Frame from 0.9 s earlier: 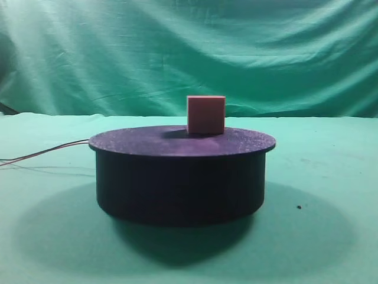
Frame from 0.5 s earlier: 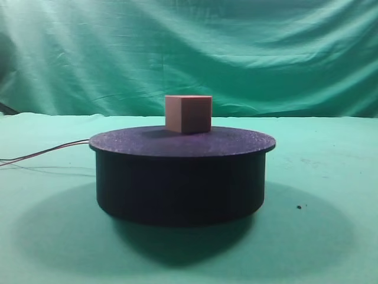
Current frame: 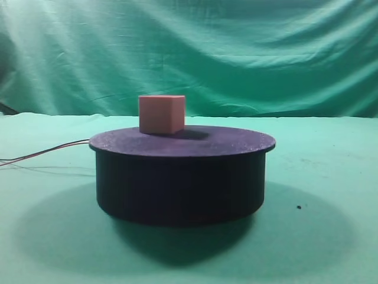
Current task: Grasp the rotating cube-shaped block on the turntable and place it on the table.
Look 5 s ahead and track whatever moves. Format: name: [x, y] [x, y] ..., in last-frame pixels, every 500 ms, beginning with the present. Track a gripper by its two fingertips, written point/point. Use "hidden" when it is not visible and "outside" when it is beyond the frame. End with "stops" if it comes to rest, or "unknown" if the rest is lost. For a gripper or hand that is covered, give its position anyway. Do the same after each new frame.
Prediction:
pink cube block: [162, 115] [146, 116] [145, 119] [160, 121] [189, 122] [214, 121] [266, 96] [341, 54] [359, 156] [363, 182] [363, 182]
black robot gripper: outside outside outside outside [225, 22]/[302, 54] [205, 50]/[288, 77] [236, 67]/[306, 83] [321, 57]/[360, 59] [314, 116]/[373, 120] outside outside

